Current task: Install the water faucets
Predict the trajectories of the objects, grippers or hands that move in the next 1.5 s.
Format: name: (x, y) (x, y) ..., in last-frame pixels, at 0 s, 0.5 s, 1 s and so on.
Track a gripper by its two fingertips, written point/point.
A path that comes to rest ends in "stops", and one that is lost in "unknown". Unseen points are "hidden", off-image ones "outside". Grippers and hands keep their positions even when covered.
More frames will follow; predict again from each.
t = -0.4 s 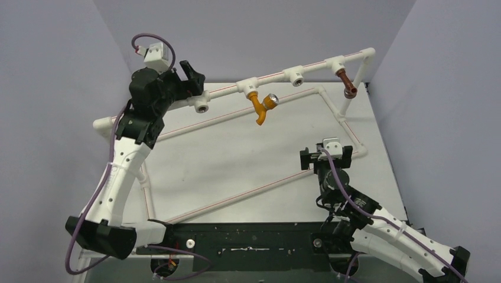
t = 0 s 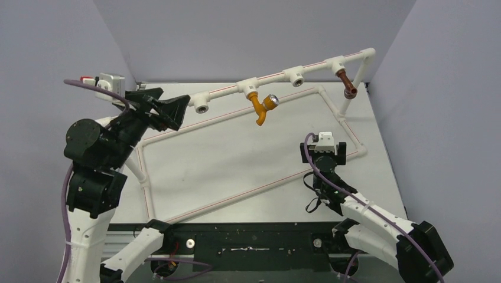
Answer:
robot's left gripper: (164, 88)/(188, 93) (188, 119)/(205, 130) (205, 123)/(220, 138) (201, 125)/(216, 142)
robot's right gripper: (313, 146)/(337, 146) (328, 150)/(351, 153) (324, 146)/(346, 147) (323, 144)/(345, 145)

